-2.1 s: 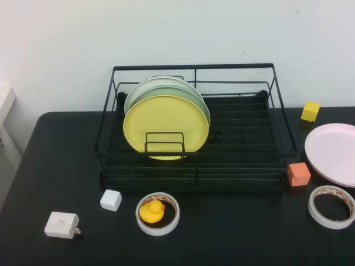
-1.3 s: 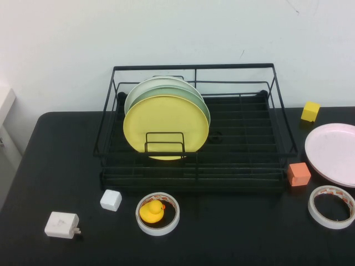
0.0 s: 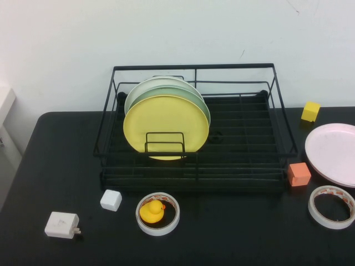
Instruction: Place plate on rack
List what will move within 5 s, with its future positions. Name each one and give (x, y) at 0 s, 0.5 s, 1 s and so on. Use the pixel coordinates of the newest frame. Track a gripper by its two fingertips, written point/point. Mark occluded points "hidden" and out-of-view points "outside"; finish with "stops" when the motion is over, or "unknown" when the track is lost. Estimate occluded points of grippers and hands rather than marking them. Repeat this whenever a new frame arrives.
pink plate: (343, 155) (343, 155) (343, 155) (343, 155) (343, 155) (343, 155) (343, 155) (343, 155) (343, 155) (338, 153) (339, 128)
robot's left gripper: outside outside outside outside (0, 191)/(0, 191) (9, 194)/(9, 194) (10, 195)/(10, 195) (11, 194)/(11, 194) (10, 194)/(10, 194) (10, 194)/(10, 194) (7, 191)/(7, 191)

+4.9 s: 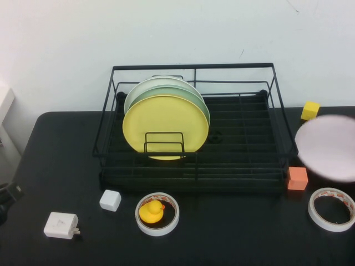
pink plate: (334, 148) (354, 49) (297, 48) (194, 147) (152, 174) (156, 173) (144, 184) (136, 190) (134, 186) (143, 161) (129, 121)
robot's left gripper: (7, 191)/(7, 191) (23, 189)/(23, 189) (89, 142)/(89, 142) (105, 176)/(119, 167) (98, 199)/(113, 198) (90, 197)/(112, 193) (79, 186)/(103, 180) (86, 192)/(90, 192) (85, 188)/(89, 189) (96, 156)/(100, 158) (65, 114)/(70, 117)
robot's right gripper: outside outside (341, 52)/(341, 52) (235, 145)/(235, 145) (206, 153)/(207, 153) (209, 151)/(209, 151) (201, 154)/(201, 154) (194, 160)/(195, 159) (188, 168)/(193, 163) (178, 138)/(179, 129) (258, 17)/(250, 14)

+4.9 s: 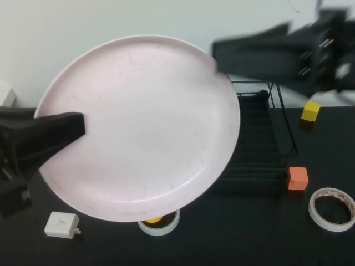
pink plate: (137, 128) (95, 91) (64, 47) (106, 73) (145, 93) (167, 113) (166, 130) (168, 136) stops
robot's left gripper: (71, 116)/(76, 119) (29, 83)/(35, 86) outside/(5, 41) (60, 43)/(66, 50) (124, 79)/(126, 85) (149, 91)/(151, 96) (153, 111)/(154, 116) (155, 101)/(161, 126) (135, 57)/(140, 66) outside (35, 111)/(35, 111)
robot's right gripper: (226, 52)/(220, 48) outside outside outside outside outside outside outside outside outside outside

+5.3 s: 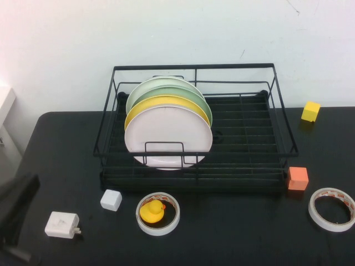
robot's left gripper: (30, 177)/(31, 177) (39, 204)/(40, 205) (4, 201)/(4, 201) outside outside outside outside outside outside stops

